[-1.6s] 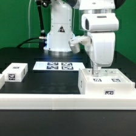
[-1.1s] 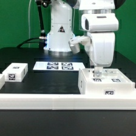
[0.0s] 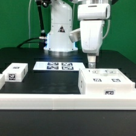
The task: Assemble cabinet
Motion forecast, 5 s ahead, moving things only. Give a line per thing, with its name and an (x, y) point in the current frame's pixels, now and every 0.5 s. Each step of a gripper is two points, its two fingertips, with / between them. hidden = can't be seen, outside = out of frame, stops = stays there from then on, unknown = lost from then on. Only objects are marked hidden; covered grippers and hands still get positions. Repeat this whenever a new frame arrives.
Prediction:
gripper: (93, 68)/(95, 62) (91, 68)/(97, 63) (80, 67)/(102, 64) (82, 67)/(109, 64) (90, 66)/(117, 66) (91, 67)/(118, 65) (90, 68)/(116, 68) (91, 69)/(117, 68) (89, 73)/(114, 71) (88, 77)/(113, 76) (85, 80)/(109, 79)

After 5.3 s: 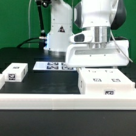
white cabinet body with doors: (106, 82) (106, 82) (106, 82) (106, 82) (106, 81) (106, 81) (106, 78) (106, 76) (106, 74) (107, 71) (107, 70)
gripper: (85, 82)/(109, 81) (85, 82)/(110, 81) (85, 83)/(110, 82) (86, 83)/(106, 82) (95, 83)/(98, 83) (96, 83)/(96, 83) (98, 75)/(98, 75) (101, 68)/(101, 68) (100, 65)/(101, 65) (101, 59)/(101, 59) (100, 57)/(100, 57)

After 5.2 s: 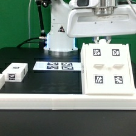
white cabinet body with doors: (107, 70) (107, 71) (101, 70) (100, 71) (101, 72) (103, 74) stops
gripper: (101, 53)/(101, 53) (102, 53)/(102, 53) (96, 48)/(96, 48) (97, 47)/(97, 47) (100, 42)/(100, 42) (100, 42)/(101, 42) (91, 43)/(109, 42) (86, 44)/(114, 43) (82, 47)/(109, 46) (68, 49)/(95, 48) (37, 54)/(64, 54)

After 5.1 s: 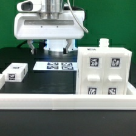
white rectangular cabinet top: (16, 72) (16, 72) (16, 72) (16, 72) (16, 72) (17, 72) (19, 69) (31, 51) (43, 39) (56, 35) (71, 32)
gripper: (35, 54)/(62, 54) (17, 56)/(43, 56) (2, 60)/(27, 60) (2, 64)/(27, 64) (3, 71)/(27, 71) (7, 72)/(24, 72) (7, 72)/(24, 72) (14, 55)/(32, 54) (39, 35)/(58, 35) (56, 32)/(78, 31) (57, 32)/(78, 32)

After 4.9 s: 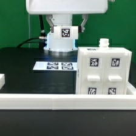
white cabinet body with doors: (103, 74) (103, 74) (103, 74) (103, 74) (102, 73) (102, 74) (102, 74) (102, 74) (105, 74) (109, 74) (110, 74)
white rectangular cabinet top: (66, 33) (91, 29) (109, 28) (107, 32) (106, 37) (105, 38) (105, 38) (102, 38) (106, 39) (111, 39) (112, 40)
gripper: (56, 32)/(78, 32) (79, 29)/(101, 28) (95, 28)/(118, 27) (92, 33)/(115, 33) (92, 38)/(115, 37) (91, 39)/(115, 38) (91, 39)/(115, 38) (92, 38)/(116, 39) (96, 38)/(116, 39) (106, 38)/(117, 40) (112, 38)/(114, 40)

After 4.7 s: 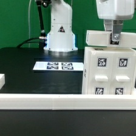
gripper: (109, 38)/(116, 40) (115, 38)/(114, 41) (118, 29)/(120, 31) (119, 30)/(124, 32) (109, 30)/(134, 30) (104, 30)/outside (100, 31)/(133, 26) (105, 28)/(127, 27) (118, 26)/(122, 27) (117, 39)/(117, 37) (115, 41)/(115, 39)

